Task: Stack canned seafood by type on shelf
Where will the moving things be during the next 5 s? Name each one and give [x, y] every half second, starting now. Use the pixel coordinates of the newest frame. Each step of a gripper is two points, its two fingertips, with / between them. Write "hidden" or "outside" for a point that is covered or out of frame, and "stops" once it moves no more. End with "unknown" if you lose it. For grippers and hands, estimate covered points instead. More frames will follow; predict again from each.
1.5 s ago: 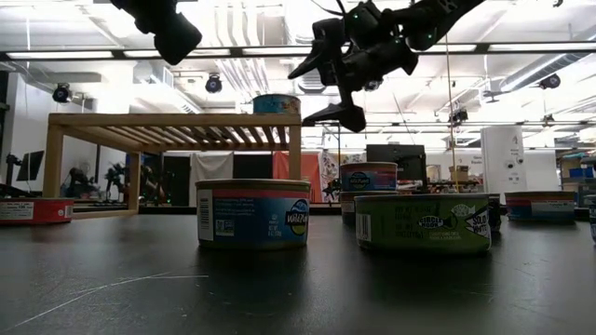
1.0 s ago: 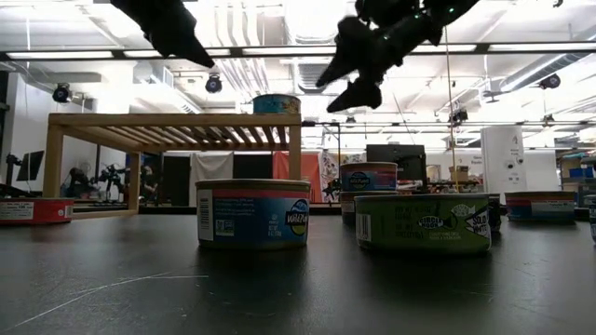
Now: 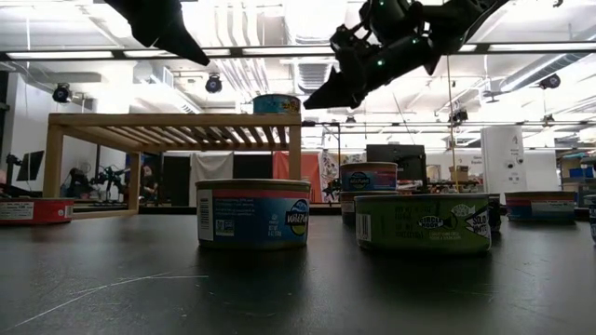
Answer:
left gripper: [206, 65]/[209, 61] [206, 67]/[209, 64] [207, 69]/[209, 66] [211, 78]/[214, 74] [217, 101]/[221, 97] [208, 133]/[215, 128] [211, 135]/[218, 129] [206, 163]/[216, 158] [210, 182]/[220, 176] [223, 184]/[234, 179] [220, 184]/[231, 179]
right gripper: [304, 103]/[305, 107] [330, 102]/[333, 106] [357, 100]/[360, 105] [382, 104]/[385, 109] [393, 110]/[397, 115] [362, 107]/[367, 113] [336, 138]/[341, 144] [331, 142]/[336, 150] [322, 139]/[329, 152] [308, 125]/[319, 147] [307, 120]/[320, 147]

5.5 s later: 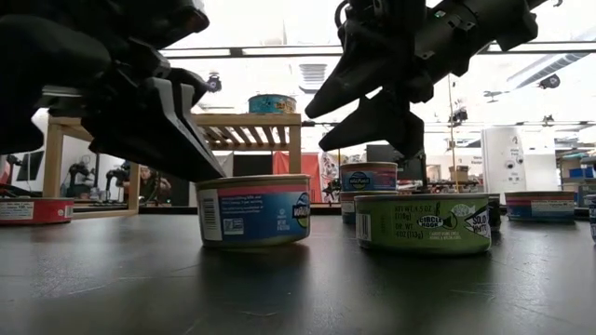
blue and pink tuna can: [253, 211] [241, 210] [227, 206] [215, 202] [203, 195] [197, 189] [203, 196] [201, 195] [195, 190] [189, 186] [187, 184]
left gripper: [216, 183]/[226, 179] [202, 181]/[212, 176] [185, 180]/[195, 174] [171, 181]/[181, 174] [159, 185]/[169, 178] [148, 190]/[158, 181] [152, 185]/[162, 177] [152, 191]/[162, 183] [151, 207]/[161, 200] [151, 223]/[160, 217] [154, 227]/[163, 220]
right gripper: [306, 114]/[319, 145] [297, 124]/[312, 155] [289, 125]/[304, 159] [276, 132]/[294, 166] [254, 140]/[275, 174] [226, 116]/[253, 165] [224, 111]/[263, 175] [227, 124]/[269, 182] [227, 142]/[257, 179] [226, 161]/[244, 175] [221, 165]/[238, 172]

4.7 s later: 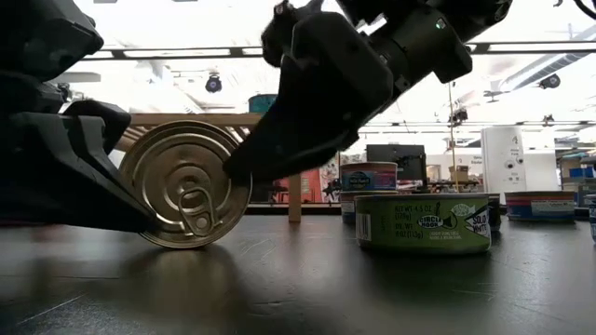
blue and pink tuna can: [186, 184] [188, 184] [189, 184] [190, 184] [184, 185] [180, 185] [180, 184] [253, 114] [286, 63] [300, 53] [297, 41]
left gripper: [151, 229]/[159, 223] [156, 226]/[165, 217] [160, 224]/[171, 211] [164, 221]/[175, 207] [168, 221]/[185, 203] [170, 221]/[188, 201] [174, 216]/[193, 198] [184, 49]/[191, 43] outside outside outside
right gripper: [226, 168]/[239, 174] [217, 162]/[236, 171] [208, 156]/[233, 169] [200, 151]/[230, 166] [196, 151]/[226, 167] [191, 169]/[221, 182] [194, 176]/[222, 184] [270, 100]/[286, 121] [305, 42]/[310, 84] [316, 30]/[316, 75] [307, 25]/[308, 59]

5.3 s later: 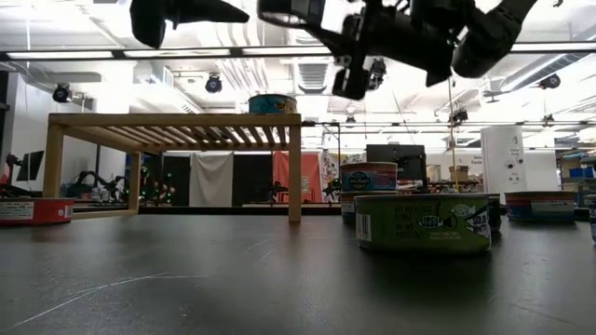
blue and pink tuna can: [291, 7] [268, 8] [252, 12] [240, 8] [226, 2] [197, 34] [174, 69] [158, 82] [142, 90] [137, 94] [138, 96]
left gripper: [248, 18]/[242, 13] [258, 20]/[254, 2] [255, 24]/[252, 0] [241, 20]/[241, 0] [223, 12]/[227, 0] [190, 40]/[197, 25] [168, 74]/[175, 53] [154, 88]/[163, 67] [141, 97]/[150, 76] [137, 100]/[147, 81] [138, 104]/[147, 83]
right gripper: [300, 0]/[300, 25] [281, 0]/[278, 27] [271, 0]/[263, 31] [273, 0]/[260, 34] [291, 0]/[267, 20] outside [338, 4]/[329, 34] [336, 14]/[328, 43] [334, 27]/[326, 54] stops

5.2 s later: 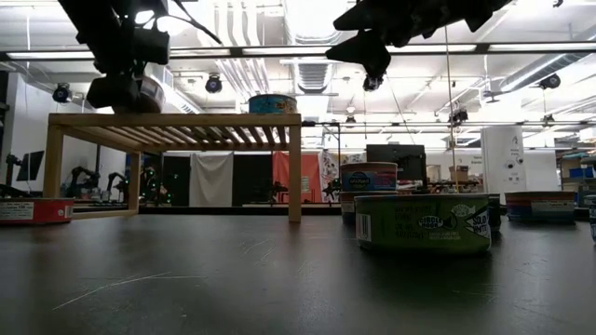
left gripper: [138, 105]/[147, 83] [135, 107]/[143, 84] [138, 109]/[146, 82] [140, 112]/[148, 81] [146, 110]/[152, 87] [159, 79]/[163, 70] [154, 63]/[157, 60] [145, 79]/[148, 76] [143, 86]/[146, 83] [140, 92]/[144, 89] [139, 94]/[143, 92]

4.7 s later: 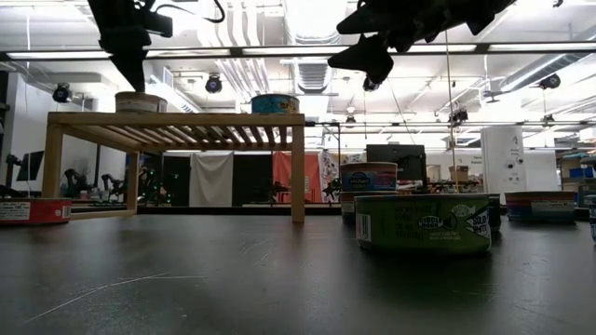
left gripper: [139, 94]/[143, 92] [138, 94]/[143, 92] [137, 94]/[143, 92] [137, 94]/[143, 92] [137, 94]/[143, 92] [149, 93]/[152, 90] [145, 97]/[149, 95] [137, 104]/[142, 103] [145, 102]/[149, 101] [163, 92]/[167, 91] [154, 112]/[158, 111]

